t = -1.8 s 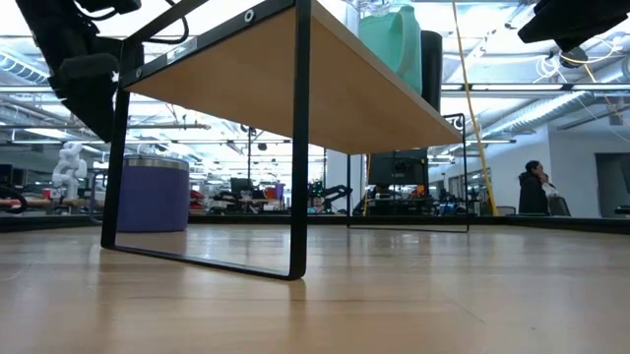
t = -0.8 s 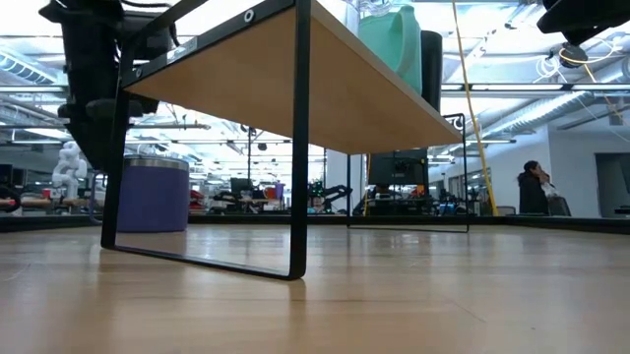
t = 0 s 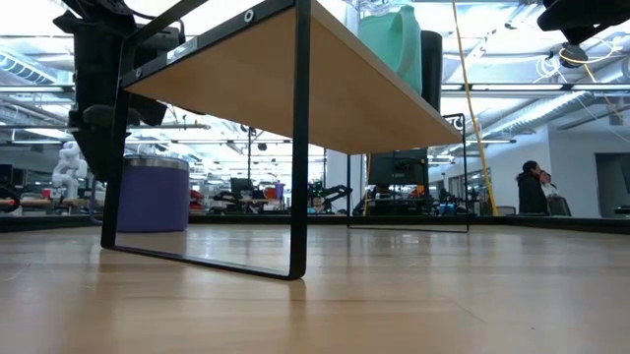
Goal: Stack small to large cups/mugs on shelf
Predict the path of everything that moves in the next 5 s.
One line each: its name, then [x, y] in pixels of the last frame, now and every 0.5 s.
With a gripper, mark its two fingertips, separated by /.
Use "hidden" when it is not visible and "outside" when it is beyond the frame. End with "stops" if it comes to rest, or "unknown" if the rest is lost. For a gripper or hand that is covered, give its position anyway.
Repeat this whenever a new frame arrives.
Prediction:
purple mug with steel rim: [149, 194] [168, 169] [188, 144] [213, 99] [245, 46] hidden hidden hidden hidden hidden hidden
robot's left gripper: [104, 182]/[106, 183] [114, 175]/[115, 176] [157, 123]/[158, 122] [180, 86]/[180, 84] [212, 42]/[210, 39] [238, 41]/[235, 39] [254, 51]/[251, 50] [264, 52]/[261, 51] [270, 59]/[267, 59] [270, 61]/[267, 60] [273, 69]/[268, 69]

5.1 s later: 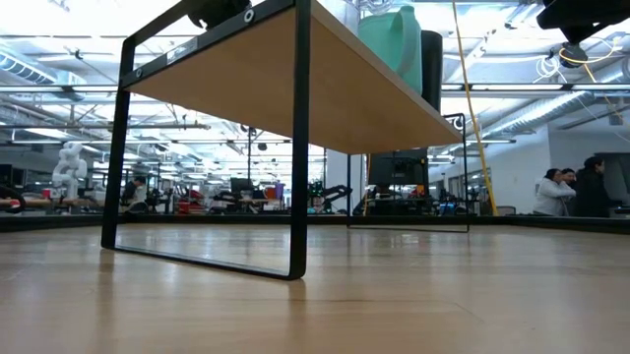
robot's left gripper: [272, 68]/[267, 68] [268, 35]/[264, 32] [238, 1]/outside outside outside outside outside outside outside outside outside
robot's right gripper: [544, 9]/[544, 9] [543, 2]/[543, 2] [522, 6]/[522, 6] [521, 2]/[521, 2] [521, 2]/[521, 2] [523, 1]/[523, 1] [523, 1]/[523, 1] outside stops

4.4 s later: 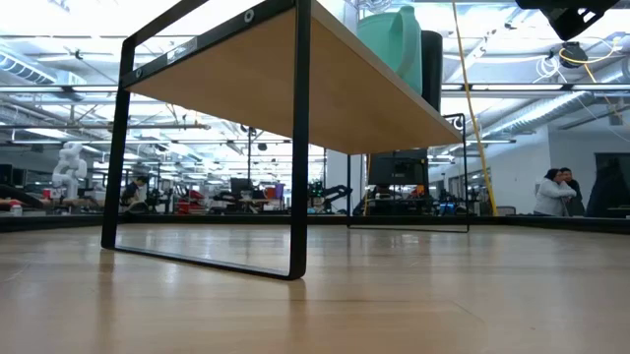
large dark navy mug: hidden hidden hidden hidden [4, 123] [10, 149] [10, 172] [3, 180] [4, 184] [7, 184] [4, 145]

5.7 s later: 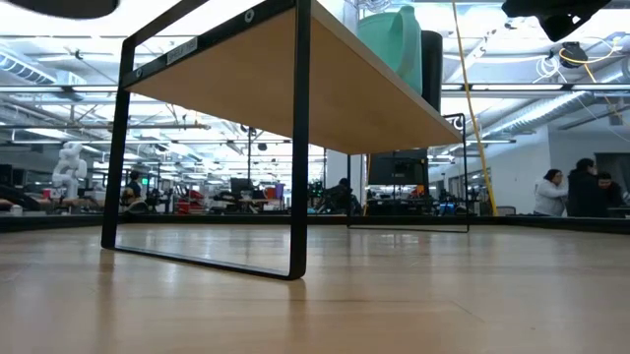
large dark navy mug: [59, 0] [148, 0] [196, 0] [219, 5] [227, 17] [230, 22] [236, 22] [241, 23] stops
robot's left gripper: outside outside outside outside outside [182, 19]/[178, 19] [197, 12]/[184, 13] [202, 8]/[189, 8] [205, 0]/[192, 0] outside outside

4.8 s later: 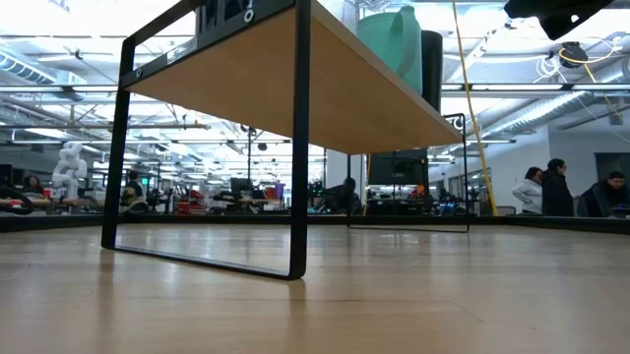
robot's left gripper: outside outside outside outside outside [195, 1]/[194, 0] [192, 45]/[192, 45] [189, 65]/[188, 65] [189, 73]/[189, 73] [186, 87]/[186, 87] [185, 93]/[185, 93]
robot's right gripper: outside outside outside outside outside outside outside [569, 7]/[569, 7] [552, 32]/[552, 32] [537, 48]/[537, 48] [518, 62]/[518, 62]

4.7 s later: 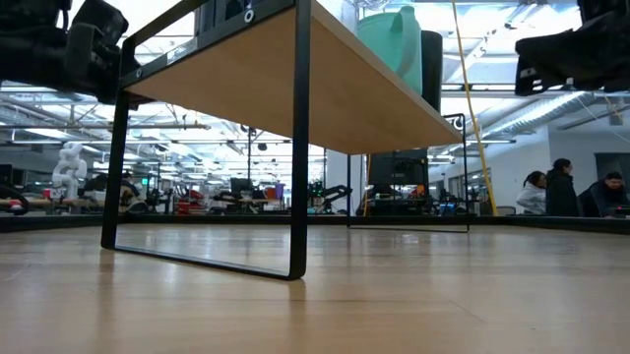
robot's left gripper: [186, 88]/[185, 88] [185, 92]/[185, 92] [185, 92]/[185, 92] [185, 92]/[185, 92] [174, 84]/[174, 84] [162, 86]/[162, 86] [151, 72]/[151, 72] [151, 85]/[151, 85] [151, 101]/[150, 101] [161, 108]/[161, 108] [158, 100]/[158, 100]
robot's right gripper: [529, 54]/[529, 54] [512, 71]/[512, 71] [512, 92]/[512, 92] [513, 82]/[513, 82] stops

